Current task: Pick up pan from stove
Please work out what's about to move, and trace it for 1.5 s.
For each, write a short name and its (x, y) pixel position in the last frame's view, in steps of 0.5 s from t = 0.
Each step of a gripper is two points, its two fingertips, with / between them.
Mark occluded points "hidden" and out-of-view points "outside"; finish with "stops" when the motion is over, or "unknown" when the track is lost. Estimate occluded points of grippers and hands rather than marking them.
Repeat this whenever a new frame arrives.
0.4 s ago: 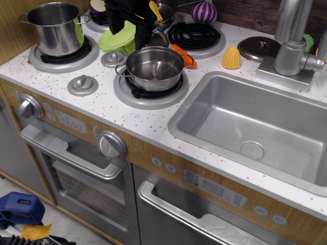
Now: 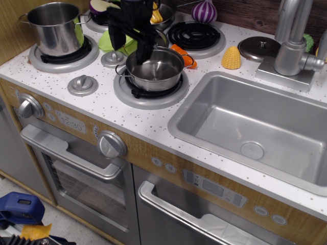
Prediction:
black gripper: (117, 50)/(141, 64) (115, 56)/(134, 66) (123, 64)/(128, 68) (121, 60)/(127, 65)

